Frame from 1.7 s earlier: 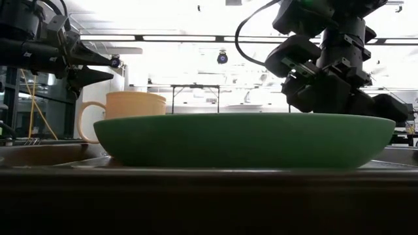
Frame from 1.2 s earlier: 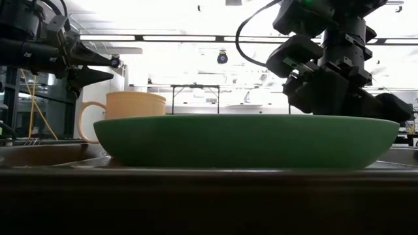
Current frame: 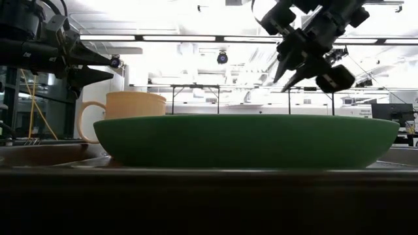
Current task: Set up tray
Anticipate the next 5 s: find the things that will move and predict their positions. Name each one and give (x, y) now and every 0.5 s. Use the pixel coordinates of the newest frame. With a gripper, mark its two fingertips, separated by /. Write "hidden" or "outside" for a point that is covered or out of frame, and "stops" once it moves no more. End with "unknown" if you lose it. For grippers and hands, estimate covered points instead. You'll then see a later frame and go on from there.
robot's right gripper: (273, 82)/(279, 87) (253, 79)/(257, 84) (250, 78)/(253, 83) (242, 76)/(245, 81) (226, 86)/(229, 89) (223, 92)/(226, 95) (224, 97)/(228, 99) (225, 112)/(228, 114) (225, 113)/(228, 114) (223, 115)/(226, 116) (226, 122)/(230, 124)

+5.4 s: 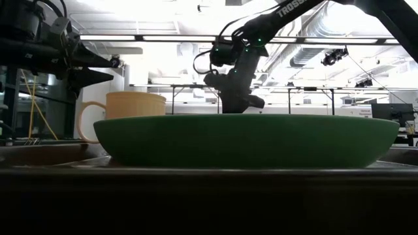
beige bowl: hidden hidden hidden hidden hidden hidden hidden hidden (199, 117) (199, 114) (200, 108)
robot's right gripper: (224, 122)/(227, 124) (222, 133)/(226, 135) (222, 134)/(226, 135) (222, 134)/(223, 134) (222, 133)/(222, 133) (221, 133)/(221, 133) (220, 132)/(220, 132) (220, 117)/(220, 117) (220, 112)/(220, 112) stops

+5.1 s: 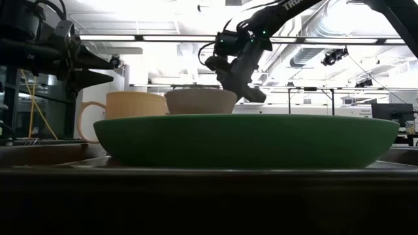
beige bowl: (201, 107) (204, 88) (207, 81) (208, 80) (206, 76) (211, 67) (214, 60) (216, 55) (219, 57) (222, 49) (228, 37)
robot's right gripper: (223, 108)/(223, 108) (227, 93)/(227, 93) (229, 86)/(229, 86) (230, 86)/(230, 86) (229, 84)/(229, 84) (233, 77)/(233, 77) (239, 65)/(239, 65) (239, 64)/(239, 64) (244, 64)/(244, 64) (246, 57)/(246, 57) (253, 50)/(253, 50)

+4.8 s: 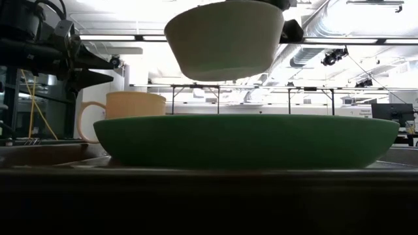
beige bowl: (225, 41) (232, 31) (233, 26) (233, 20) (231, 18) (226, 22) (221, 25) (222, 30) (227, 43) (228, 45) (227, 53)
robot's right gripper: (251, 53)/(251, 53) (258, 46)/(258, 46) (258, 45)/(258, 45) (262, 38)/(262, 38) (262, 38)/(262, 38) (253, 37)/(253, 37) (247, 48)/(247, 48) (250, 49)/(250, 49) (253, 58)/(253, 58) (252, 59)/(252, 59) (245, 77)/(245, 77)

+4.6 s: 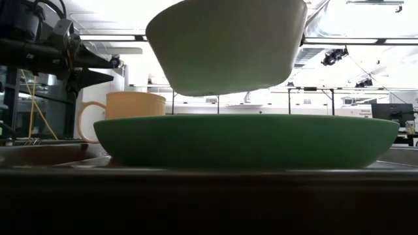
beige bowl: (227, 44) (227, 56) (226, 67) (227, 77) (226, 86) (225, 92) (225, 93) (226, 92) (228, 91) stops
robot's right gripper: (252, 61)/(252, 61) (245, 77)/(245, 77) (255, 88)/(255, 88) (254, 91)/(254, 91) (254, 93)/(254, 93) (253, 94)/(253, 94) (252, 94)/(252, 94) (254, 107)/(254, 107) (262, 104)/(262, 104) (263, 104)/(263, 104) (264, 114)/(264, 114)

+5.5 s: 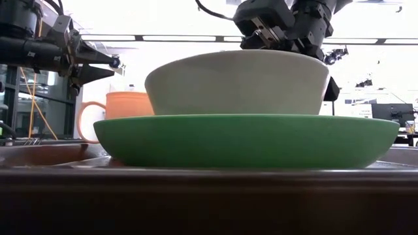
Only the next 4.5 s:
beige bowl: (237, 99) (236, 99) (234, 97) (234, 99) (235, 104) (236, 108) stops
robot's right gripper: (269, 114)/(269, 114) (267, 113)/(267, 113) (266, 112)/(266, 112) (266, 112)/(266, 112) (266, 112)/(266, 112) (262, 109)/(268, 115) (261, 105)/(269, 113) (281, 82)/(287, 89) (281, 78)/(288, 85) (292, 83)/(298, 89)

